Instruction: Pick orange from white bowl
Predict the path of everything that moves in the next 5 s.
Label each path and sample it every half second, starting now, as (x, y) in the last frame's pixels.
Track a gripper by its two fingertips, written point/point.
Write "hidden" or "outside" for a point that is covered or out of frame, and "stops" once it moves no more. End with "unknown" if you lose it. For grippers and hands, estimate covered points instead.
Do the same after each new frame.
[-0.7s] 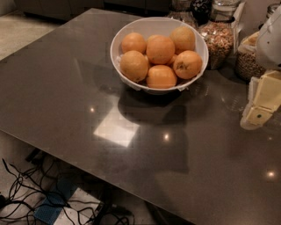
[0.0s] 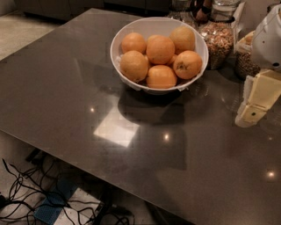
robot gripper with cream fingers: (240, 123)/(237, 47) (229, 116)/(229, 42) (219, 108)/(222, 36) (210, 102)/(215, 32) (204, 99)/(211, 31) (199, 96)/(206, 30) (191, 92)/(201, 29) (185, 89)/(199, 30) (183, 85)/(199, 30) (183, 81)/(199, 31) (183, 78)/(198, 34)

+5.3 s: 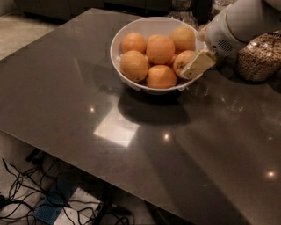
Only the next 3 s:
robot gripper with cream fingers: (183, 76)/(197, 36) (181, 79)/(194, 42) (179, 80)/(192, 46) (179, 79)/(191, 49) (178, 79)/(189, 51) (177, 78)/(188, 51) (176, 76)/(186, 48)

